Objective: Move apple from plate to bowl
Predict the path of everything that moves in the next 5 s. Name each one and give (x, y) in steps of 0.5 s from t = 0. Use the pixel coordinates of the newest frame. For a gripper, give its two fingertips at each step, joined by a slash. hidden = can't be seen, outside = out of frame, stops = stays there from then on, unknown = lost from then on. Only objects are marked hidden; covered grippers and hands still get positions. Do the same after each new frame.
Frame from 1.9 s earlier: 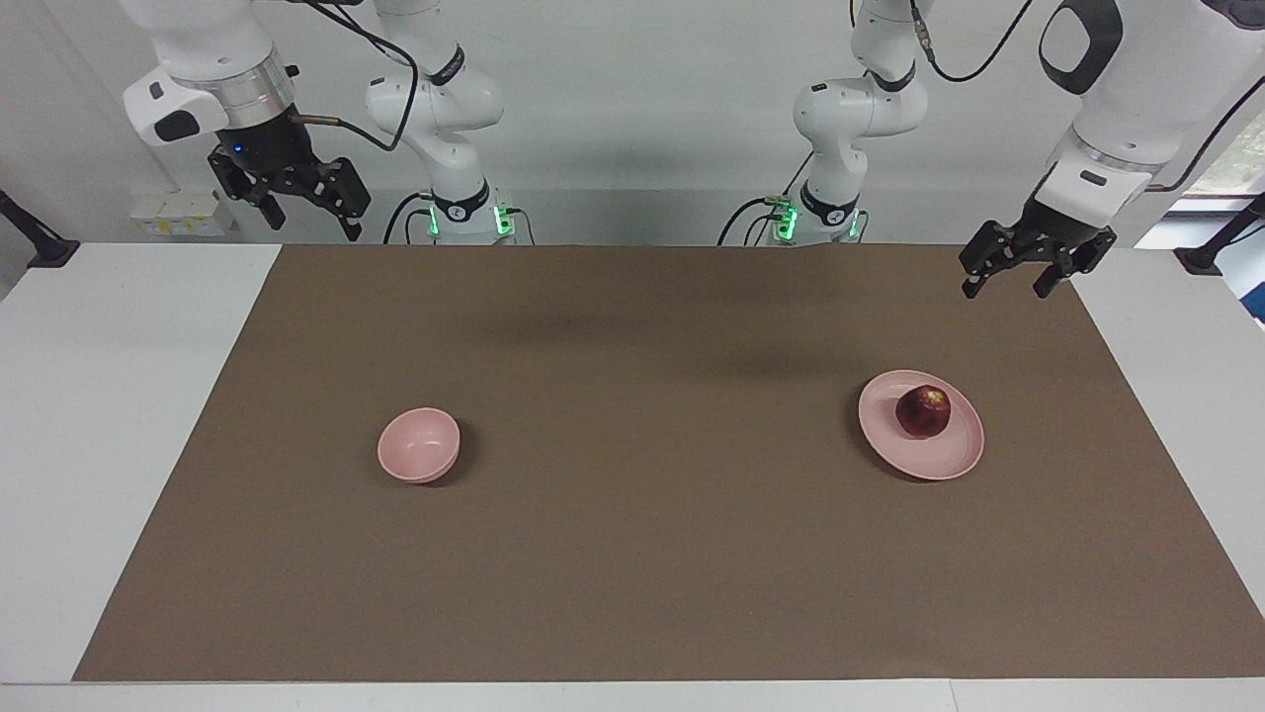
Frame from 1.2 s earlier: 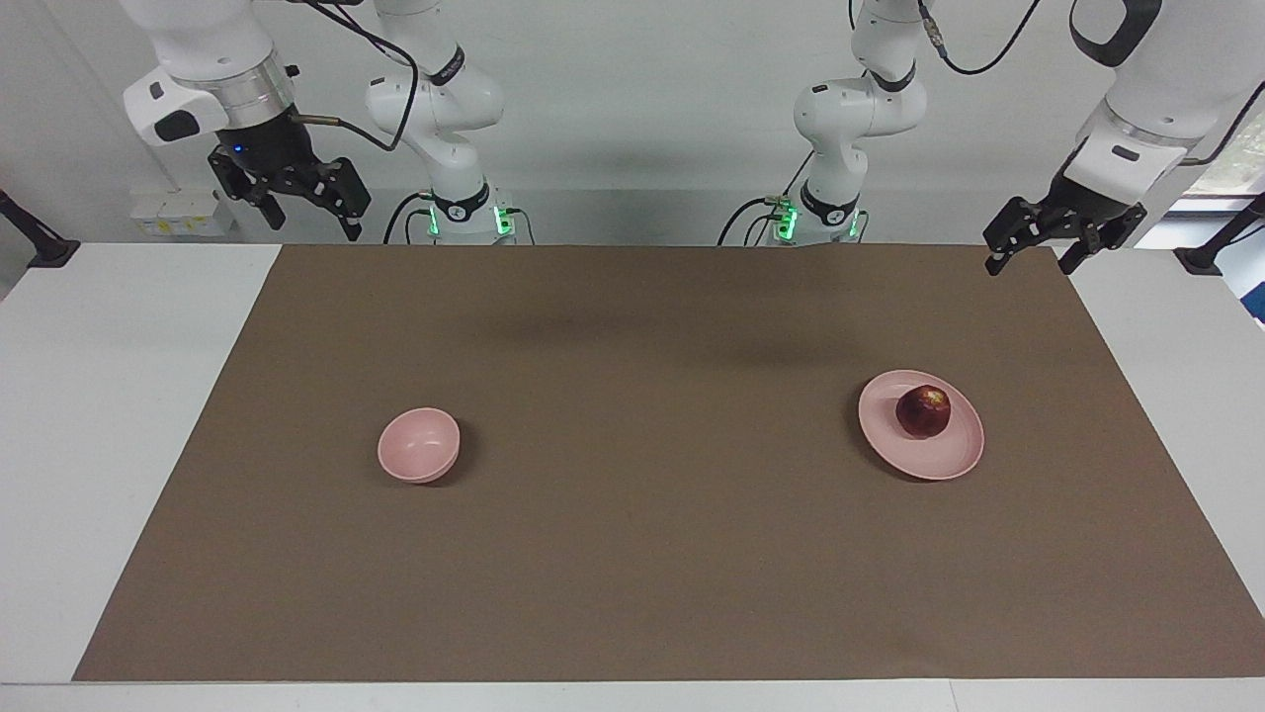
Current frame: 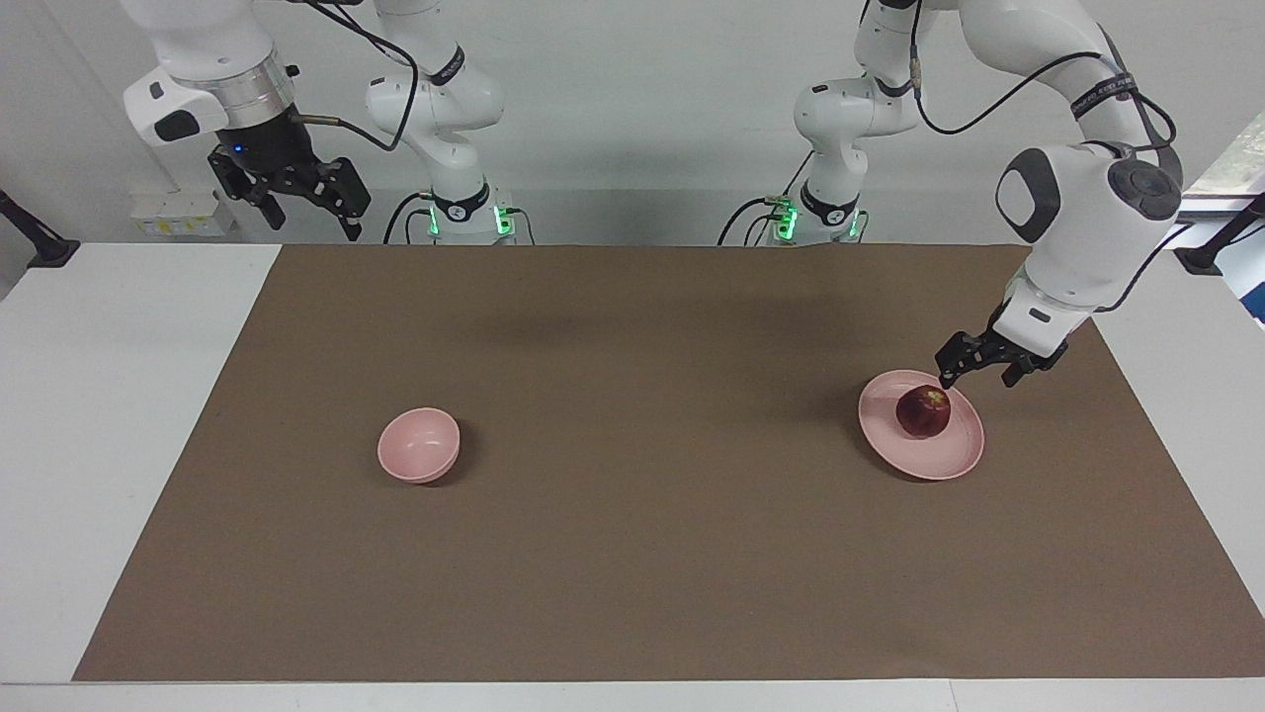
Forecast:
red apple: (923, 409) (923, 409) (923, 409) (924, 409) (906, 402) (881, 395) (823, 375) (733, 335) (663, 298) (615, 272) (587, 256)
robot's left gripper: (947, 385)/(1005, 383) (921, 410)/(975, 408) (906, 417)/(958, 415) (909, 420)/(949, 418) (897, 420)/(932, 415) (868, 408)/(892, 397) (787, 392)/(802, 374) (729, 360)/(736, 337) (660, 314)/(666, 290) (610, 291)/(615, 266) (588, 278)/(591, 251)
robot's right gripper: (280, 223)/(352, 234) (280, 223)/(352, 234) (280, 223)/(352, 234) (280, 223)/(352, 234) (280, 223)/(352, 234) (280, 223)/(352, 234) (273, 221)/(344, 232) (315, 238)/(377, 235) (412, 262)/(468, 239) (487, 257)/(533, 213) (527, 275)/(560, 219)

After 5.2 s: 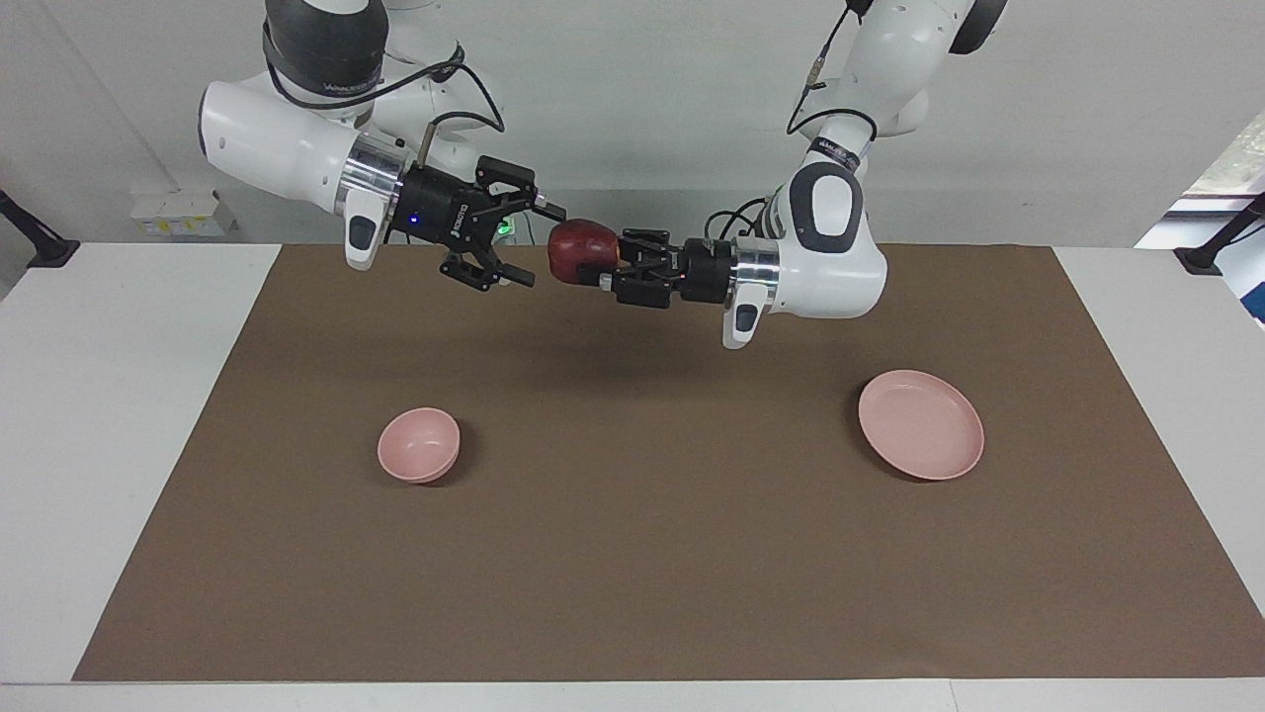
red apple: (581, 251) (571, 247) (564, 244) (563, 243) (543, 266) (514, 298) (471, 349) (454, 361) (407, 402) (412, 421) (413, 428)
robot's left gripper: (578, 272)/(582, 246) (566, 267)/(571, 242) (562, 266)/(568, 241) (562, 265)/(567, 240) (570, 274)/(575, 242) (598, 302)/(600, 275) (661, 352)/(674, 333) (727, 377)/(760, 365) (793, 393)/(844, 386) (879, 391)/(938, 378) (886, 361)/(947, 347)
robot's right gripper: (538, 280)/(565, 221) (552, 279)/(571, 222) (554, 266)/(571, 211) (556, 265)/(571, 216) (551, 269)/(566, 220) (510, 312)/(531, 273) (459, 353)/(494, 335) (399, 370)/(447, 370) (373, 398)/(425, 402) (386, 412)/(438, 419) (387, 418)/(437, 428)

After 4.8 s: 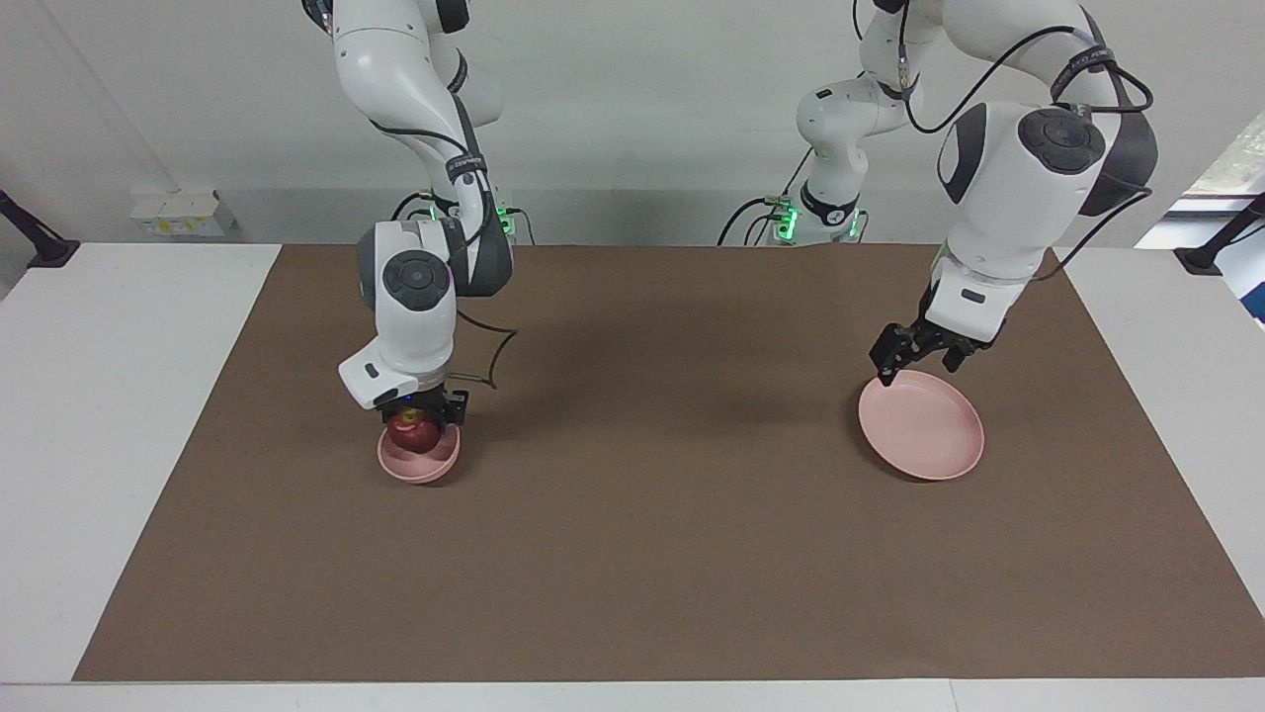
robot's left gripper: (887, 382)/(947, 368) (879, 322)/(941, 307) (899, 303)/(960, 289) (972, 299)/(1034, 289) (982, 274)/(1045, 265) (972, 266)/(1034, 259) (970, 259)/(1033, 253) (974, 258)/(1036, 250) (985, 257)/(1046, 249) stops
robot's right gripper: (388, 417)/(439, 427) (387, 420)/(437, 430) (389, 424)/(438, 433) (386, 423)/(444, 433) (379, 421)/(438, 432) (366, 392)/(428, 406) (323, 306)/(389, 321) (313, 264)/(379, 281) (302, 224)/(370, 241) (314, 214)/(383, 229) (323, 212)/(392, 226)

